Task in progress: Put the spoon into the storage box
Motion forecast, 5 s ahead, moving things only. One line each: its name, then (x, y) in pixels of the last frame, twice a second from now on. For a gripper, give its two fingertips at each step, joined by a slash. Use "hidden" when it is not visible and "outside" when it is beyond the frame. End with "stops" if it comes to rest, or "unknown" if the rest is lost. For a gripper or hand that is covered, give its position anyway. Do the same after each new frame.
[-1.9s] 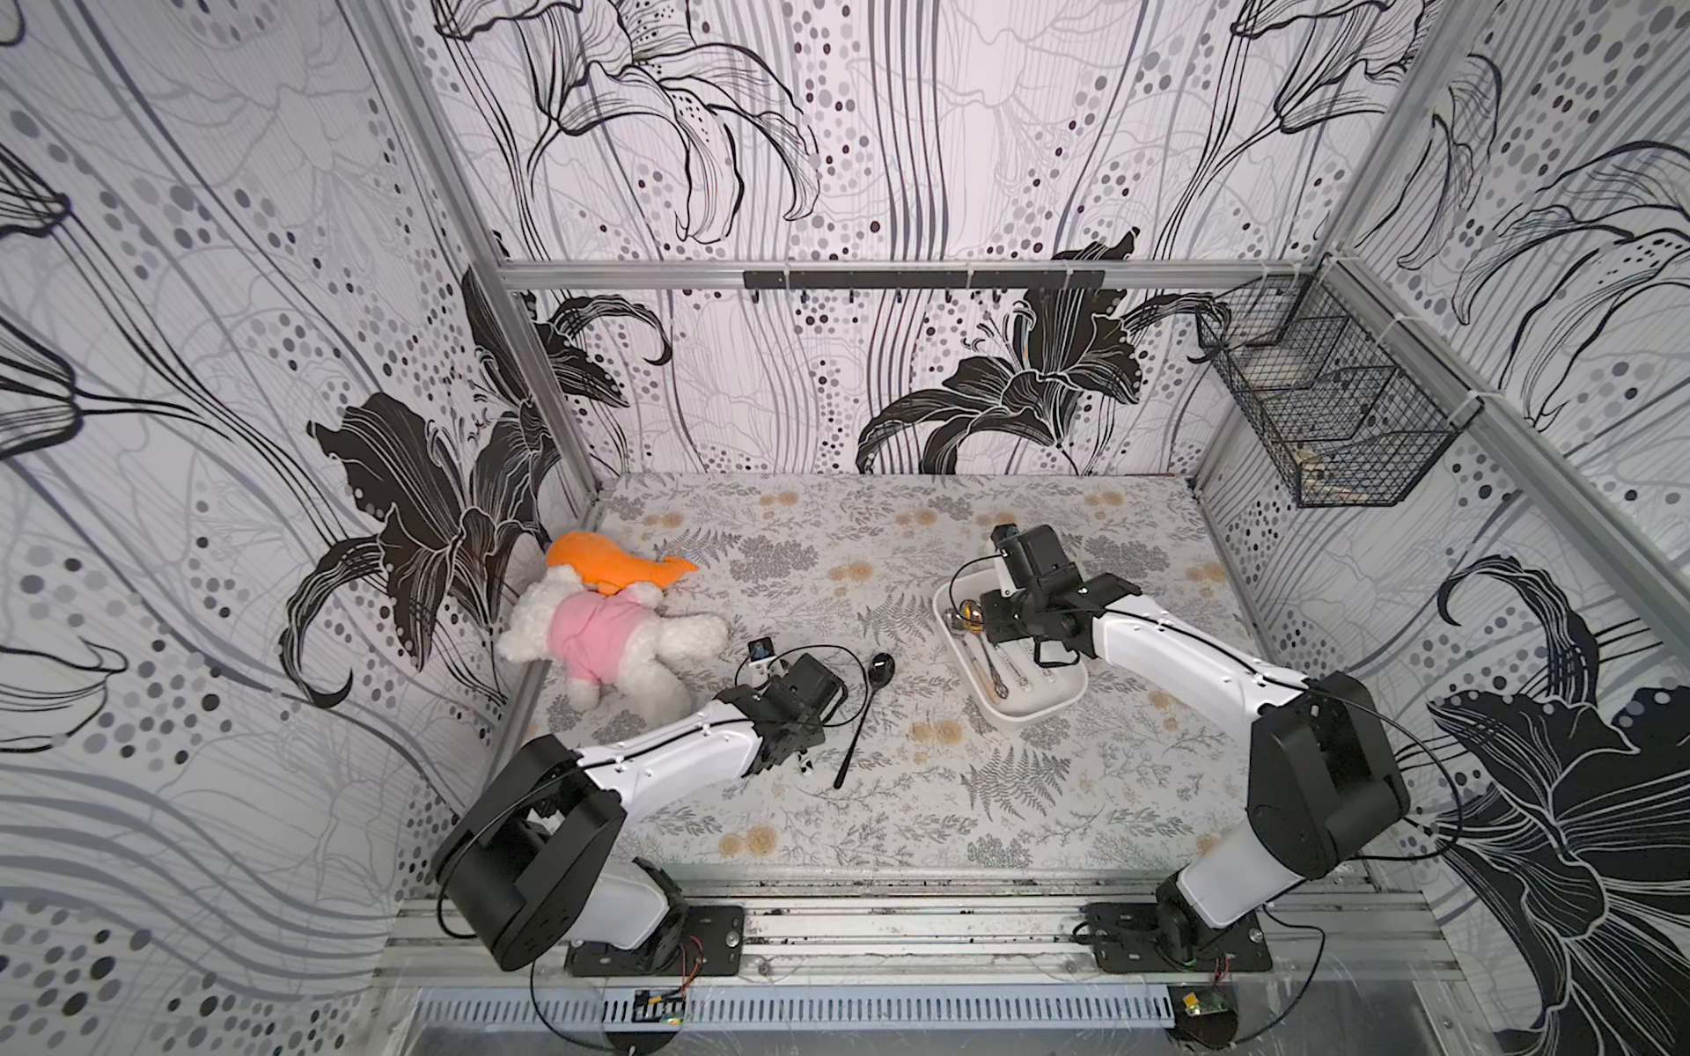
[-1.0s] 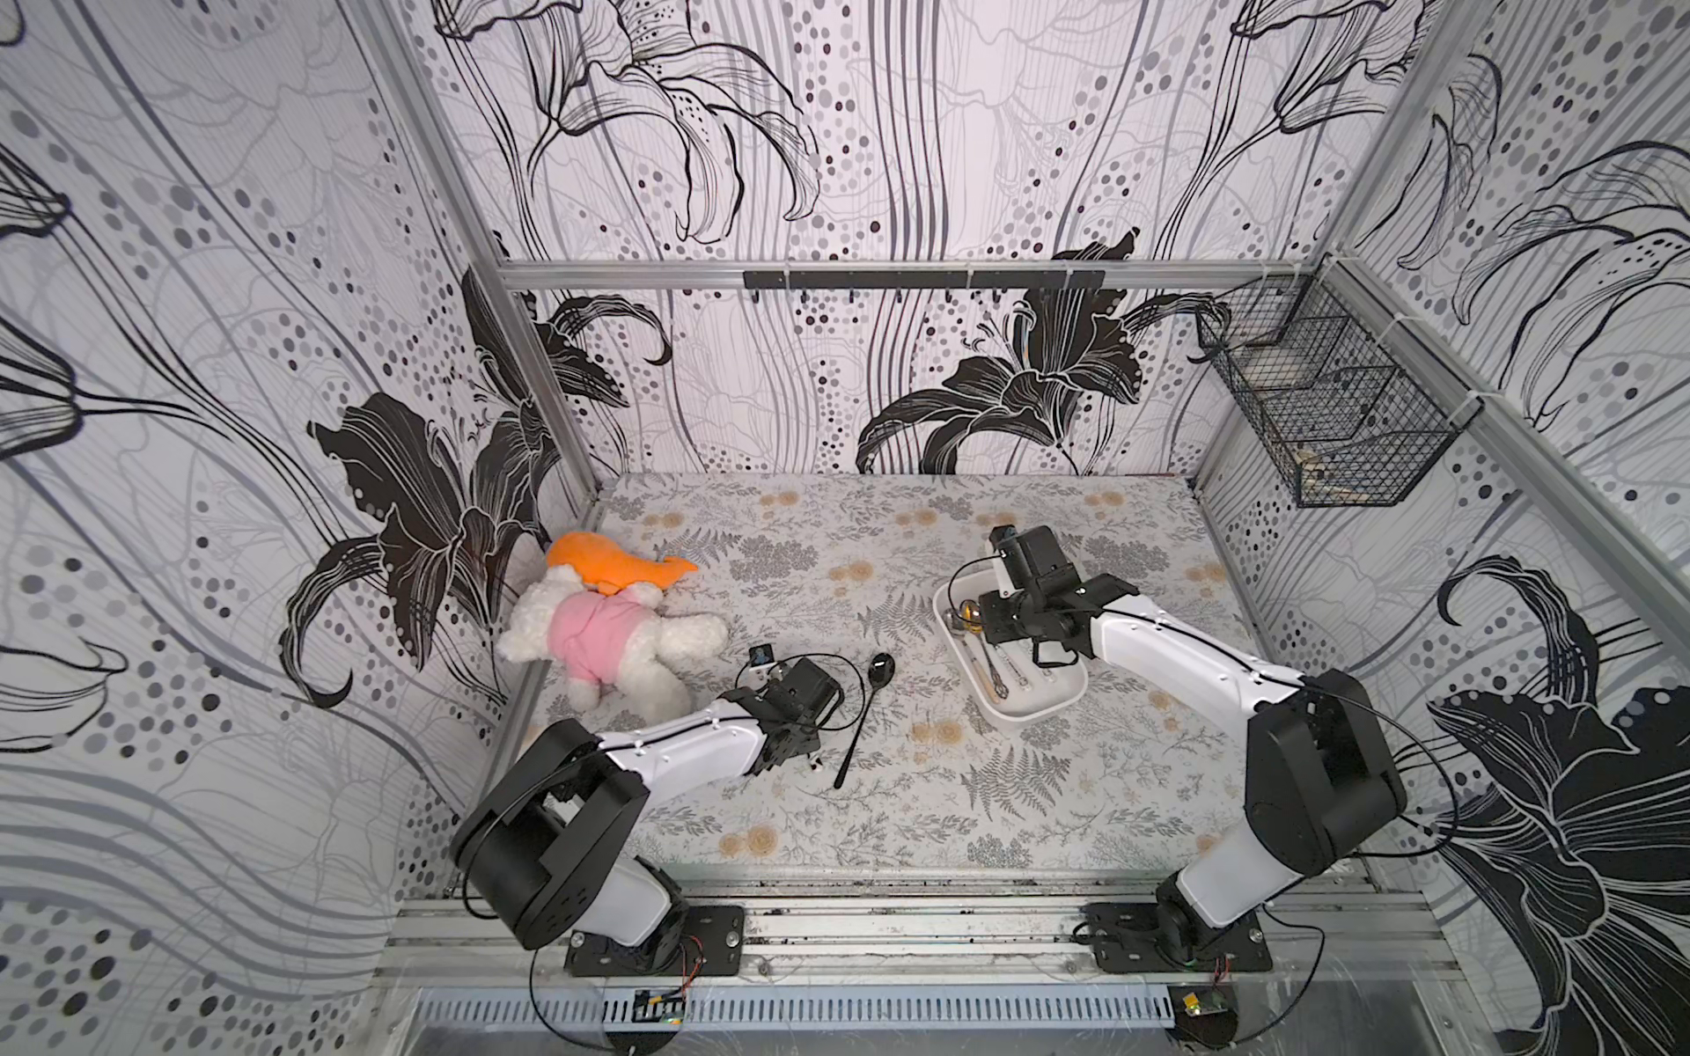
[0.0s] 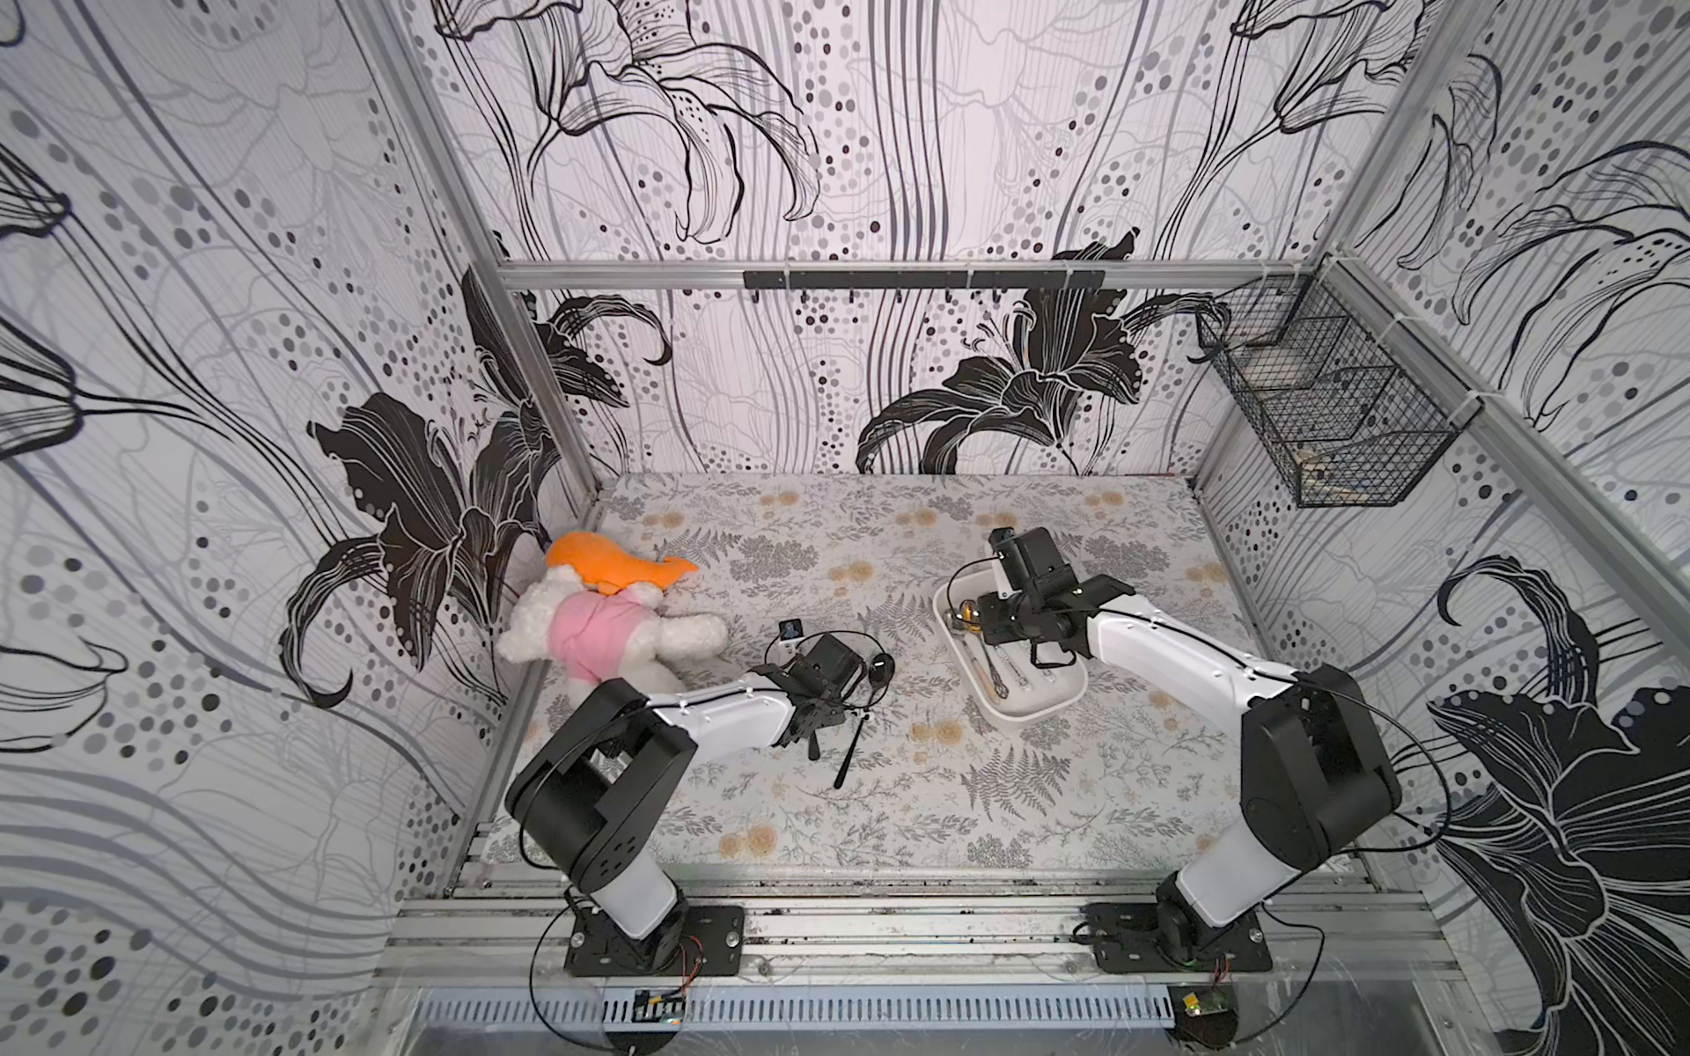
silver spoon with dark handle: (808, 702) (819, 696) (854, 683) (944, 658) (996, 644) (994, 643) (987, 647) (990, 652) hidden (990, 652) (990, 652)
left gripper: (816, 721)/(805, 718) (827, 714)/(817, 711) (861, 702)/(851, 699) (953, 675)/(943, 673) (1008, 660)/(998, 657) (1007, 655)/(995, 653) (998, 652)/(981, 648) (954, 653)/(932, 646) (837, 654)/(813, 645) (772, 679)/(748, 669) (764, 684)/(742, 674)
right gripper: (988, 639)/(982, 607) (992, 641)/(986, 609) (1004, 640)/(999, 608) (1038, 636)/(1036, 602) (1068, 634)/(1072, 599) (1075, 633)/(1084, 598) (1071, 631)/(1082, 597) (1033, 639)/(1040, 605) (941, 660)/(940, 625) (857, 707)/(879, 698) (855, 716)/(878, 714)

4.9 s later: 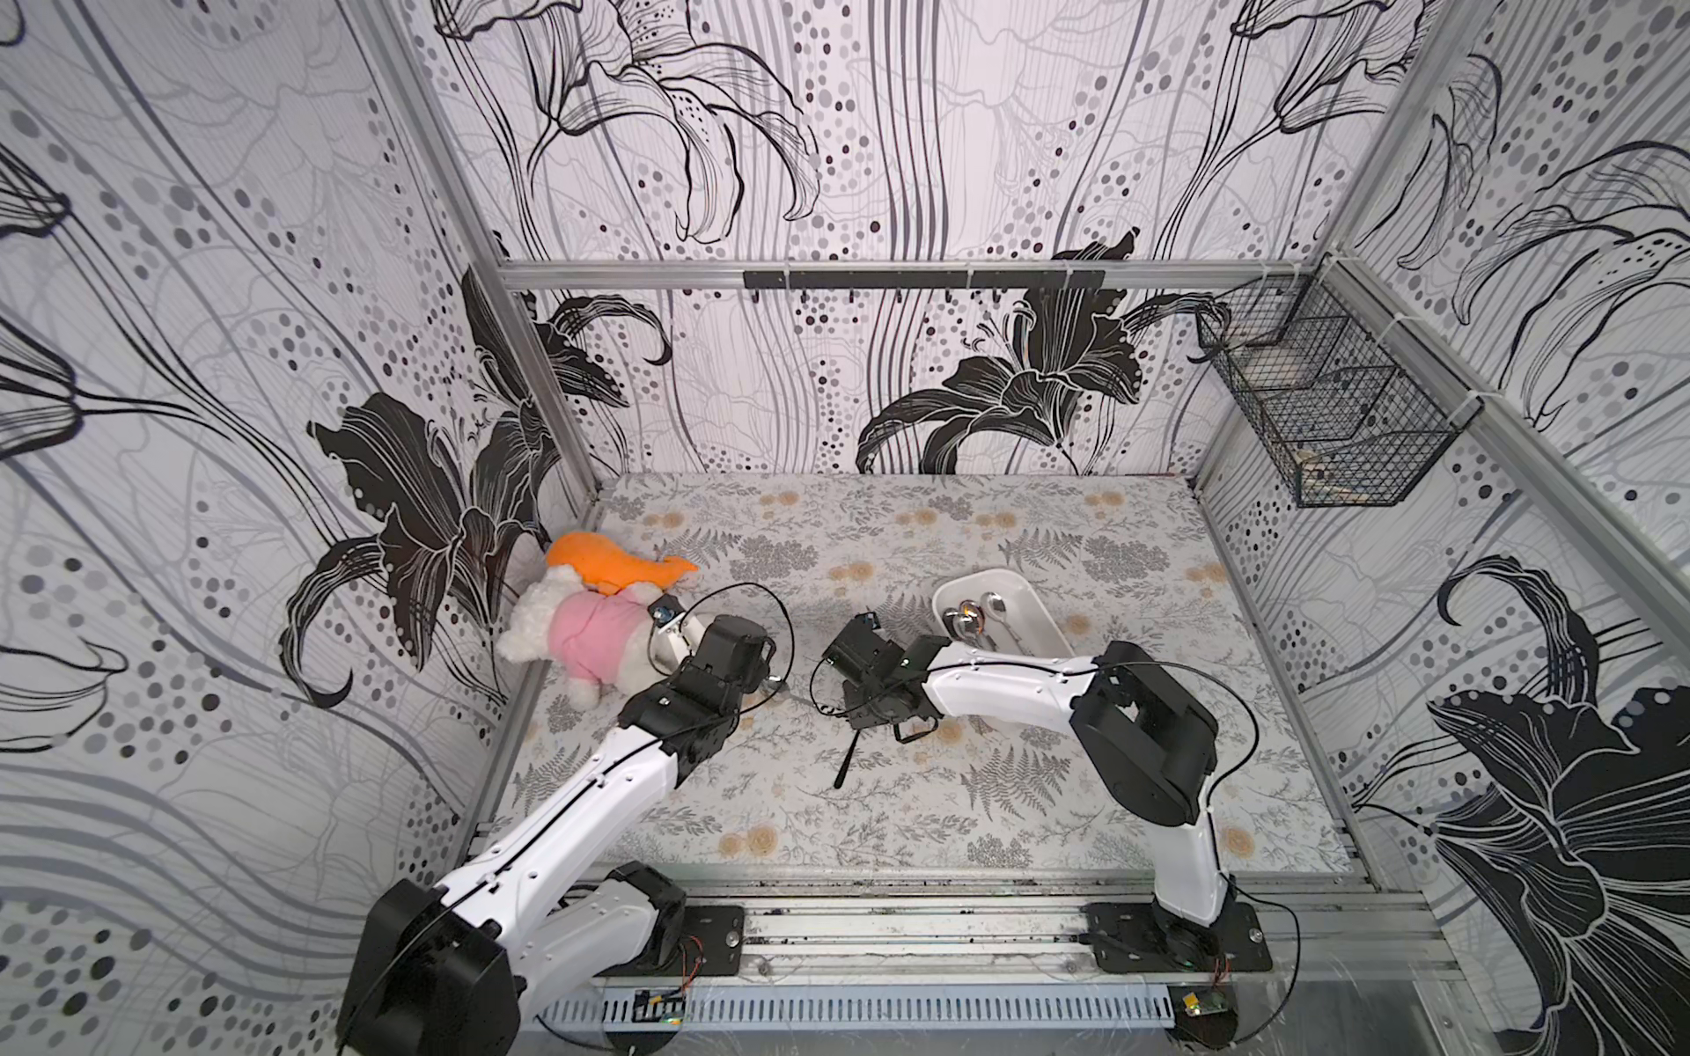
black spoon: (863, 718) (879, 726) (898, 731) (908, 724) (911, 711) (960, 642) (1004, 617) (1007, 640) stops
left gripper: (763, 684)/(742, 673) (766, 686)/(745, 676) (771, 686)/(750, 676) (766, 686)/(745, 676) (766, 686)/(745, 676) (762, 686)/(741, 676) (760, 687)/(739, 676) (760, 688)/(739, 678) (762, 689)/(741, 678) (769, 690)/(747, 678) (810, 700)/(786, 686)
right gripper: (853, 715)/(877, 713) (871, 723)/(885, 723) (890, 731)/(903, 729) (902, 724)/(913, 721) (903, 711)/(916, 708) (954, 646)/(966, 644) (998, 624)/(1009, 621) (1000, 642)/(1013, 638) (999, 651)/(1016, 644) (998, 651)/(1021, 642) (1001, 645)/(1014, 628)

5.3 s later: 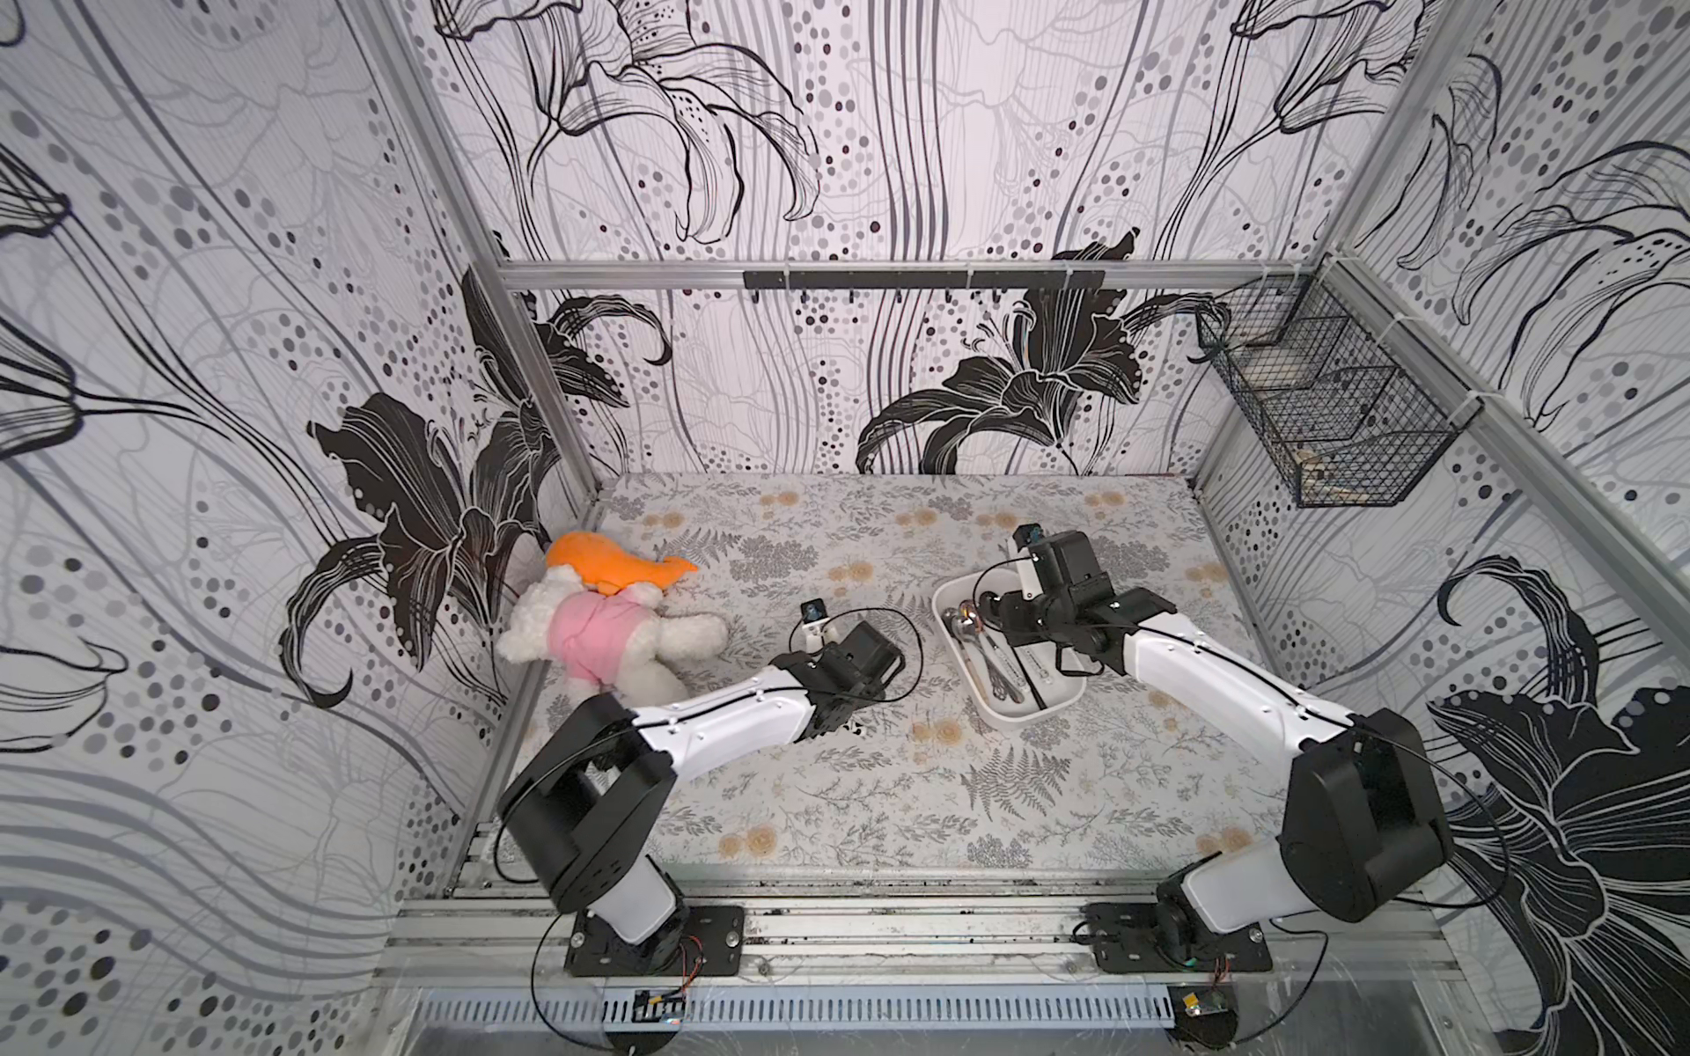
spoon with black-and-white patterned handle: (805, 702) hidden hidden hidden hidden hidden (1002, 648) stops
left gripper: (861, 713)/(837, 700) (842, 742)/(822, 727) (824, 760)/(808, 747) (821, 751)/(810, 742) (831, 741)/(820, 733) (941, 694)/(930, 689) (1013, 663)/(1003, 661) (1011, 665)/(1001, 663) stops
right gripper: (1006, 639)/(993, 610) (1006, 641)/(993, 610) (1006, 642)/(993, 610) (1006, 639)/(993, 608) (1021, 637)/(1011, 605) (1053, 640)/(1051, 606) (1076, 642)/(1080, 607) stops

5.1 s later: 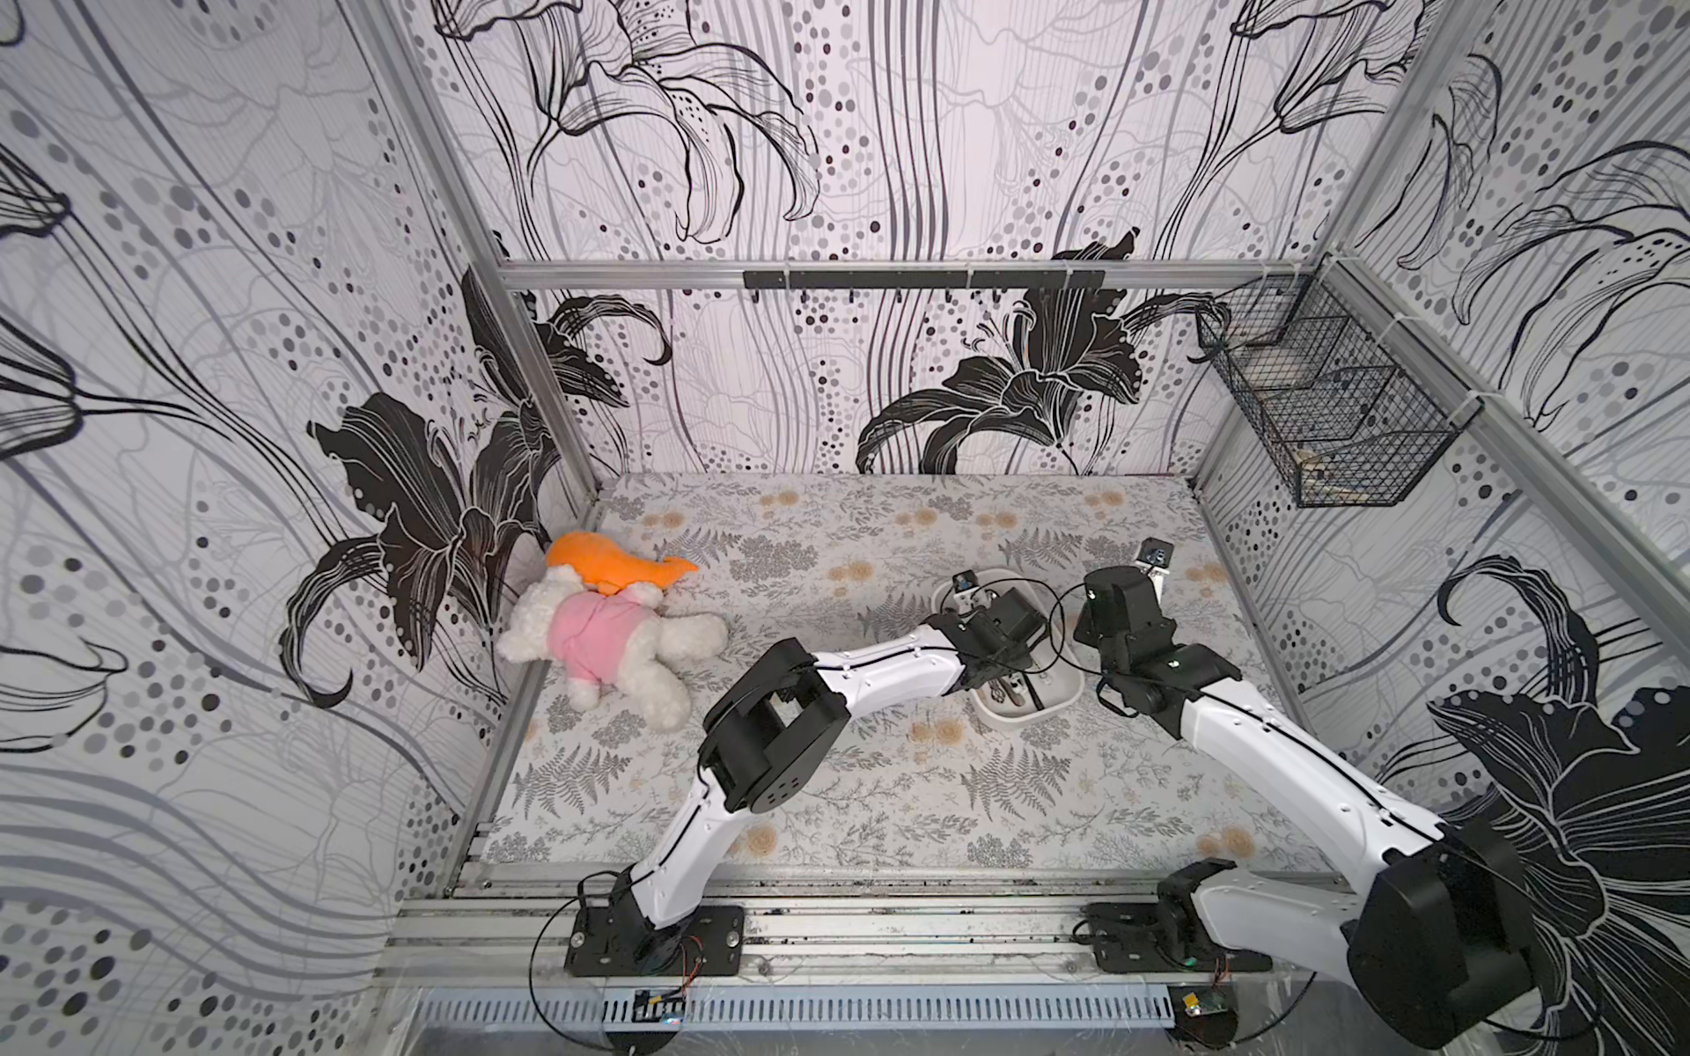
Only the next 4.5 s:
left gripper: (1011, 663)/(988, 655) (1004, 610)/(969, 597) (797, 588)/(734, 623) (711, 605)/(642, 641) stops
right gripper: (1077, 639)/(1088, 605) (1080, 636)/(1098, 602) (1069, 616)/(1120, 602) (1088, 608)/(1161, 615) (1106, 605)/(1185, 616) (1114, 626)/(1190, 638) (1102, 624)/(1180, 632) stops

